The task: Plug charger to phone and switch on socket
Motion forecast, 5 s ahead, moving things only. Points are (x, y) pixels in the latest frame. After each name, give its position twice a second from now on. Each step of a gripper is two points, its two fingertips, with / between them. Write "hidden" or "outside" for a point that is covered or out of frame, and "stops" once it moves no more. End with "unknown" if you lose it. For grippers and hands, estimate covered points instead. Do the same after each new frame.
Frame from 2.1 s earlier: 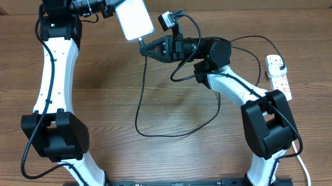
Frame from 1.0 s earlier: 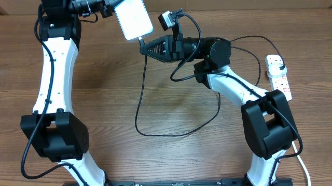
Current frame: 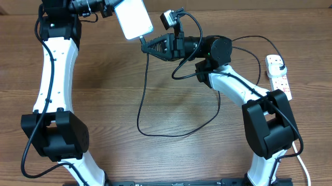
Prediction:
Galaxy smartphone: (132, 15) (132, 16) (133, 16) (133, 17) (133, 17) (129, 18) (125, 20) (125, 20) (135, 38) (147, 57) (156, 70)
black charger cable: (206, 83) (206, 83) (206, 83) (205, 83) (205, 83) (205, 83) (203, 83) (203, 83) (205, 88) (207, 92) (208, 94)
robot's left gripper: outside outside outside outside outside outside outside outside (138, 17)/(138, 16) (153, 45)/(153, 45) (162, 67)/(162, 67)
robot's right gripper: (144, 47)/(144, 47) (144, 47)/(144, 47) (144, 47)/(144, 47) (144, 47)/(144, 47) (144, 47)/(144, 47) (149, 39)/(144, 43) (162, 31)/(162, 43) (176, 52)/(184, 68) (193, 56)/(208, 69) (205, 54)/(224, 65) (205, 58)/(225, 68)

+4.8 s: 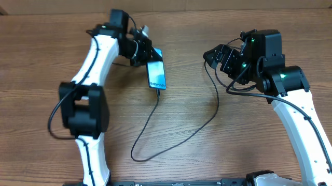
Galaxy smartphone: (156, 69) (157, 72) (158, 76) (161, 77) (160, 78) (160, 79) (160, 80) (161, 81) (162, 83) (162, 84) (163, 85)
robot's left gripper: (161, 61)/(161, 60) (158, 68)/(159, 68) (163, 67)/(163, 67) (163, 67)/(164, 67) (162, 69)/(162, 68) (163, 69)/(163, 69) (161, 70)/(162, 70) (163, 72)/(163, 72) (164, 73)/(164, 73) (163, 73)/(163, 73) (164, 75)/(164, 75)

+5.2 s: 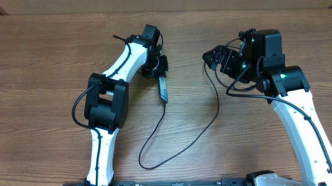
robot's left gripper: (163, 76)/(165, 75) (162, 76)/(166, 75) (162, 76)/(166, 75) (161, 77)/(166, 76) (160, 77)/(167, 75) (160, 77)/(169, 75) (159, 77)/(169, 75) (157, 77)/(173, 73) (133, 77)/(155, 73) (102, 58)/(133, 57) (96, 59)/(129, 57)

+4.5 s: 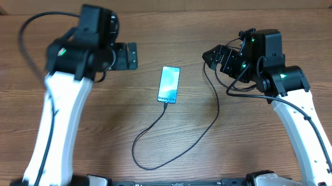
robot's right gripper: (205, 58)/(226, 66) (205, 58)/(226, 66) (227, 55)/(246, 66) (281, 41)/(300, 57) (284, 52)/(306, 65) (278, 60)/(299, 72) (269, 65)/(286, 75) (269, 63)/(288, 73) (267, 65)/(286, 75) stops

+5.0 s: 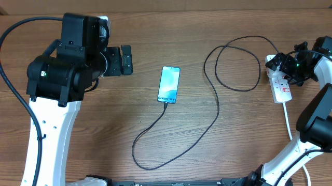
robot's right gripper: (267, 66)/(285, 76) (266, 66)/(284, 76) (265, 66)/(282, 76) (265, 66)/(282, 76) (273, 66)/(292, 79) (295, 54)/(319, 71) (301, 58)/(327, 77) stops

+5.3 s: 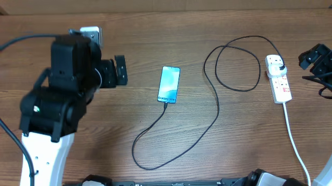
robot's left gripper: (89, 63)/(123, 62) (88, 66)/(121, 65) (80, 74)/(113, 75) (74, 92)/(106, 91) (76, 99)/(108, 99) (80, 102)/(111, 102) (88, 108)/(116, 107) (84, 110)/(112, 108) stops

